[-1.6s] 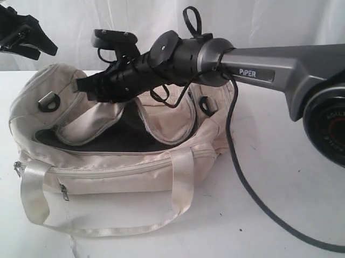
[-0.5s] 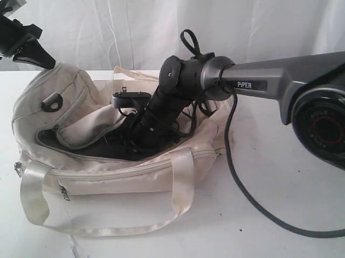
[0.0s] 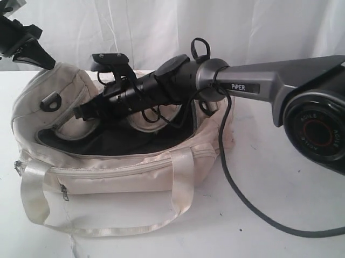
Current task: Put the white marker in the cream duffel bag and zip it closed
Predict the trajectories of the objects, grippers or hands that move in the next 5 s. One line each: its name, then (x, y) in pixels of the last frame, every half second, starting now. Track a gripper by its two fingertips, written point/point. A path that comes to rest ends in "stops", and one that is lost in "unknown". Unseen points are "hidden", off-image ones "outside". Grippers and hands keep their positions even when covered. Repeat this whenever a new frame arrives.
robot's left gripper: (19, 42)/(20, 42) (20, 44)/(21, 43) (18, 46)/(19, 45) (17, 46)/(18, 46) (6, 55)/(7, 55) (6, 55)/(8, 55) (6, 55)/(8, 55) (6, 55)/(8, 54) (6, 55)/(8, 54) (6, 55)/(8, 54) (9, 53)/(11, 52)
robot's right gripper: (82, 114)/(82, 114) (52, 108)/(52, 108) (49, 145)/(58, 143) (48, 147)/(60, 141) (58, 147)/(73, 134) (53, 149)/(66, 136) (68, 134)/(68, 134) (82, 151)/(83, 151) (37, 144)/(53, 127) (47, 162)/(64, 147) (58, 150)/(63, 146)

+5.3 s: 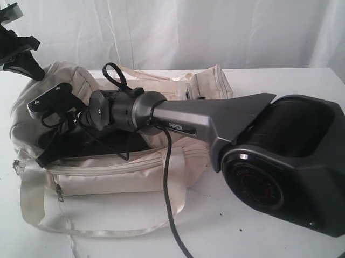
robot's left gripper: (9, 53)/(11, 52) (9, 53)/(11, 52) (9, 53)/(11, 52) (11, 52)/(12, 51) (11, 51)/(13, 51) (13, 50)/(15, 50) (14, 50)/(15, 49) (14, 50)/(15, 49) (14, 50)/(15, 49) (14, 50)/(15, 50) (23, 73)/(25, 72)
robot's right gripper: (61, 146)/(62, 145) (58, 139)/(58, 139) (59, 143)/(59, 143) (57, 151)/(59, 150) (53, 111)/(71, 118) (66, 141)/(83, 145) (61, 138)/(72, 139) (52, 149)/(54, 149) (64, 132)/(65, 132) (70, 147)/(70, 147) (78, 146)/(78, 146)

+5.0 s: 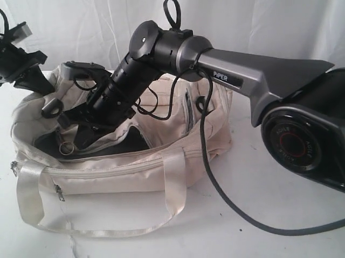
robot's left gripper: (23, 73)/(25, 72) (28, 76)/(29, 76) (28, 76)/(29, 76) (28, 76)/(29, 76) (45, 80)/(46, 79) (37, 85)/(39, 84) (37, 85)/(39, 84) (38, 80)/(40, 79) (12, 67)/(13, 65) (8, 46)/(16, 35) (24, 54)/(43, 48)
robot's right gripper: (78, 146)/(78, 146) (66, 141)/(87, 141) (61, 130)/(80, 136) (60, 154)/(77, 154) (69, 160)/(70, 160) (76, 149)/(76, 149) (70, 152)/(70, 152) (39, 160)/(40, 160) (44, 152)/(45, 152) (58, 156)/(58, 155) (58, 153)/(58, 152)

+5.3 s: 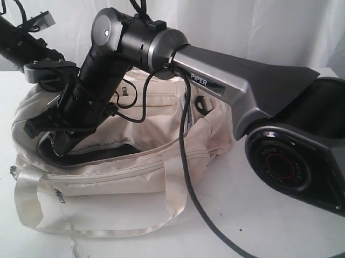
cream duffel bag: (119, 135) (119, 137) (118, 136) (117, 134) (120, 132) (122, 132) (124, 132) (127, 132) stops
robot's left gripper: (35, 64)/(55, 61) (37, 89)/(48, 88) (46, 85)/(49, 84) (16, 77)/(18, 76) (25, 68)/(27, 68) (6, 18)/(21, 15) (43, 54)/(49, 80) (59, 87)/(67, 118) (74, 105)/(76, 109) (64, 88)/(66, 91) (63, 85)/(65, 89)
robot's right gripper: (58, 152)/(58, 152) (53, 141)/(54, 140) (52, 136)/(53, 135) (95, 159)/(96, 159) (152, 149)/(153, 149) (153, 151)/(154, 151) (161, 143)/(162, 143) (141, 147)/(142, 146) (138, 145)/(139, 145) (179, 119)/(179, 119) (233, 103)/(234, 102)

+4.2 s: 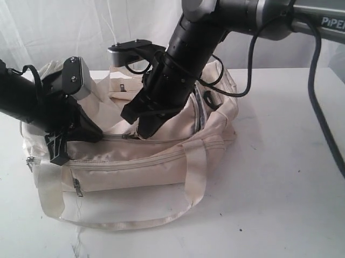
robot's left gripper: (69, 100)/(71, 103) (62, 85)/(65, 89) (65, 89)/(67, 93) (67, 92)/(69, 95) (67, 90)/(69, 93) (70, 70)/(87, 93) (131, 56)/(148, 78) (156, 52)/(174, 73) (160, 60)/(171, 74) (172, 62)/(174, 66) (174, 75)/(176, 79)
robot's right gripper: (144, 134)/(144, 134) (204, 111)/(204, 111) (239, 101)/(240, 101) (233, 79)/(233, 78) (220, 70)/(220, 70) (224, 78)/(225, 78) (222, 84)/(223, 84) (215, 86)/(216, 86) (214, 77)/(214, 77) (213, 71)/(214, 71) (194, 78)/(194, 78)

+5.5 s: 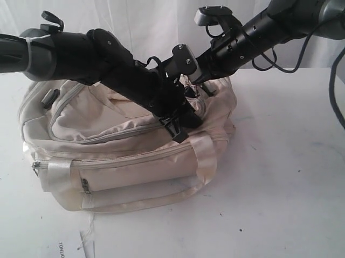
cream duffel bag: (126, 132) (126, 131) (126, 131) (126, 131) (126, 132) (125, 132) (125, 133) (125, 133) (125, 133) (97, 117) (65, 100)
robot's left gripper: (172, 73)/(179, 81) (157, 47)/(178, 59) (166, 56)/(188, 68) (182, 63)/(184, 65) (183, 66)/(185, 68) (181, 68)/(183, 69) (180, 67)/(182, 69) (175, 63)/(189, 74) (167, 56)/(187, 75) (128, 35)/(130, 36) outside
robot's right gripper: (191, 80)/(192, 80) (198, 83)/(199, 83) (200, 86)/(200, 86) (206, 93)/(206, 93) (191, 79)/(191, 79) (187, 64)/(188, 64) (186, 60)/(186, 59) (181, 68)/(189, 59) (194, 68)/(206, 56) (258, 49)/(263, 46) outside

